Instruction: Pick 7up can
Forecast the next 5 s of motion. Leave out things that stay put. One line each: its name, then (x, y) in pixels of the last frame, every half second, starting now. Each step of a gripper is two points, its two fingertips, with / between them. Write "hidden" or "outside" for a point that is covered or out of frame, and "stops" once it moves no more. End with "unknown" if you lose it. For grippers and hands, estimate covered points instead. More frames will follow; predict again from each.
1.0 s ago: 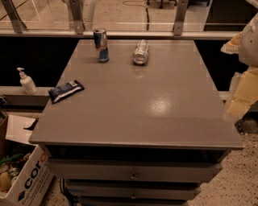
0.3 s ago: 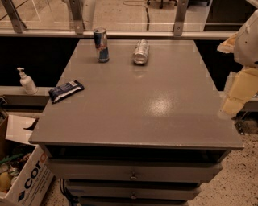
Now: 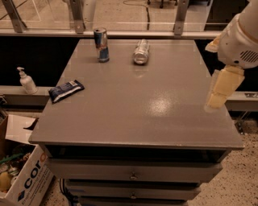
robot gripper: (209, 109)/(206, 48) (190, 97)/(195, 46) (177, 90)/(188, 45) (168, 84)/(182, 43) (162, 84)/(179, 45) (149, 81)/(169, 48) (139, 73)/(162, 47) (133, 61)/(157, 43) (129, 54)/(152, 41) (125, 56)/(145, 43) (125, 60)/(139, 46)

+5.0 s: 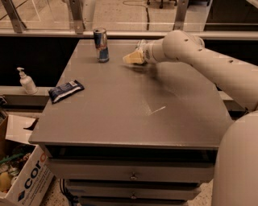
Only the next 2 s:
silver 7up can: (141, 52) (143, 50) (144, 49) (150, 46) (154, 46)
robot gripper: (125, 60)/(139, 46) (131, 59)/(141, 47) (137, 58)/(143, 49) (143, 56)/(149, 48) (147, 58)/(152, 49)

